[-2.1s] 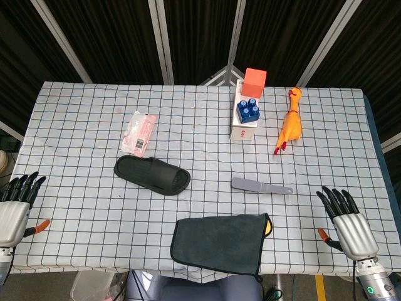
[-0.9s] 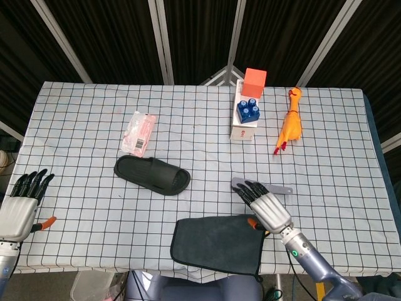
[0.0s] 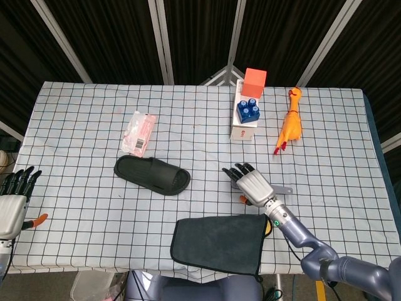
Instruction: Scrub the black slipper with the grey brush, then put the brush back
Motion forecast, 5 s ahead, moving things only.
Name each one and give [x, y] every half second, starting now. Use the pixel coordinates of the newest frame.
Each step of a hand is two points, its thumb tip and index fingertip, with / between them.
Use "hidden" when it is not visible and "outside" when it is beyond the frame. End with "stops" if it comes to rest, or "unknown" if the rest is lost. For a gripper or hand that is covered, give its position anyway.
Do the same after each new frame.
grey brush: [261, 187] [261, 187] [261, 187] [261, 186] [261, 186] [261, 186] [259, 187] [257, 187] [255, 187] [250, 184] [231, 183]
left robot hand: [47, 214]/[41, 171] [50, 215]/[45, 172] [51, 216]/[48, 172] [53, 216]/[49, 172] [53, 217]/[50, 174] [53, 217]/[50, 174] [52, 218]/[49, 174] [53, 219]/[51, 176] [52, 214]/[50, 176] [64, 209]/[67, 172] [62, 201]/[70, 165]
right robot hand: [241, 196]/[222, 169] [247, 192]/[234, 172] [253, 191]/[242, 174] [258, 191]/[247, 176] [256, 191]/[246, 177] [258, 191]/[249, 179] [256, 192]/[247, 180] [253, 193]/[245, 181] [251, 193]/[244, 182] [245, 191]/[242, 180] [226, 190]/[226, 178]

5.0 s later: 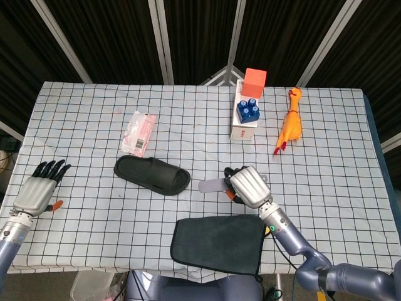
grey brush: [231, 183] [204, 184] [191, 178] [179, 176] [180, 176] [188, 175] [188, 178] [182, 182] [191, 177] [202, 173] [232, 173]
black slipper: [152, 175] [152, 175] [152, 175] [156, 176] [159, 179] [158, 180] [157, 181] stops
left robot hand: [62, 201]/[70, 165] [73, 189]/[83, 161] [94, 189]/[106, 164] [109, 191]/[122, 166] [113, 193]/[126, 168] [111, 195]/[124, 169] [110, 195]/[124, 169] [111, 195]/[124, 169] [110, 196]/[123, 169] [109, 198]/[122, 167] [92, 208]/[104, 168]
right robot hand: [226, 190]/[226, 178] [200, 191]/[199, 179] [187, 184]/[187, 173] [175, 182]/[175, 171] [175, 182]/[175, 171] [183, 181]/[183, 170] [183, 184]/[183, 173] [177, 189]/[178, 177] [185, 183]/[186, 172] [195, 179]/[196, 168] [225, 179]/[227, 167]

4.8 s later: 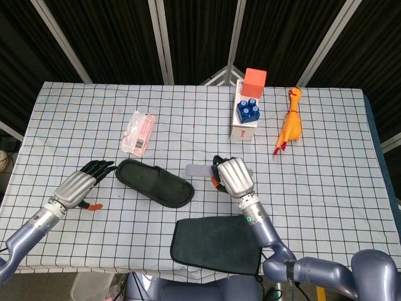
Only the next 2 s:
grey brush: [218, 172] [252, 175] [268, 183] [265, 189] [263, 189]
left robot hand: [102, 206]/[117, 167] [78, 211]/[84, 168] [65, 214]/[62, 169] [61, 215]/[57, 171] [58, 218]/[52, 173]
right robot hand: [212, 177]/[214, 166] [245, 180]/[248, 169] [261, 188]/[262, 174] [259, 197]/[253, 173] [261, 205]/[253, 174]

